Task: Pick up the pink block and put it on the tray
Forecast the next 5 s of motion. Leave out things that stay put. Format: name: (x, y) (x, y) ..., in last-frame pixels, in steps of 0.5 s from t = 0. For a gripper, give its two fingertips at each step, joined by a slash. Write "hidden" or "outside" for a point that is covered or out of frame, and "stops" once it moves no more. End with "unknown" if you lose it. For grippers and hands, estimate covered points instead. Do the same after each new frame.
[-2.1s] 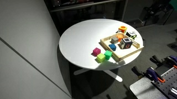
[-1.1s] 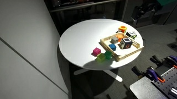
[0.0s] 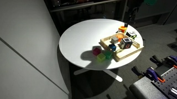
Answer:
robot gripper: (126, 27)/(126, 21) (122, 28)/(124, 23) (119, 29)/(121, 24) (119, 30)/(121, 25) (116, 33)/(120, 27) (111, 36)/(115, 30) (106, 39)/(109, 33) (102, 44)/(105, 39) (99, 48)/(103, 42) (97, 50)/(102, 44) (95, 50)/(100, 44)

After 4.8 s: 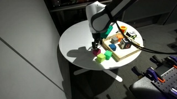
pink block: (97, 52) (97, 52) (97, 52) (97, 52) (97, 52) (97, 49) (99, 45) (103, 43) (109, 42) (115, 41) (118, 43)
robot gripper: (96, 50)/(101, 44) (94, 51)/(100, 45) (93, 51)/(98, 46) (92, 52)/(97, 47) (93, 52)/(96, 49) (93, 49)/(96, 46) (95, 45)/(98, 42) (99, 43)/(102, 40) (106, 41)/(108, 38) (112, 40)/(114, 37) (114, 39)/(117, 35)

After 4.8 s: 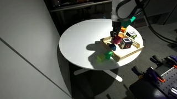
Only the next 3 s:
pink block: (117, 40) (119, 47) stops
robot gripper: (114, 39)/(116, 36) (113, 38)/(119, 33) (112, 38)/(118, 33) (114, 39)/(121, 34) (118, 37)/(125, 31) (123, 34)/(130, 28) (125, 33)/(132, 27)

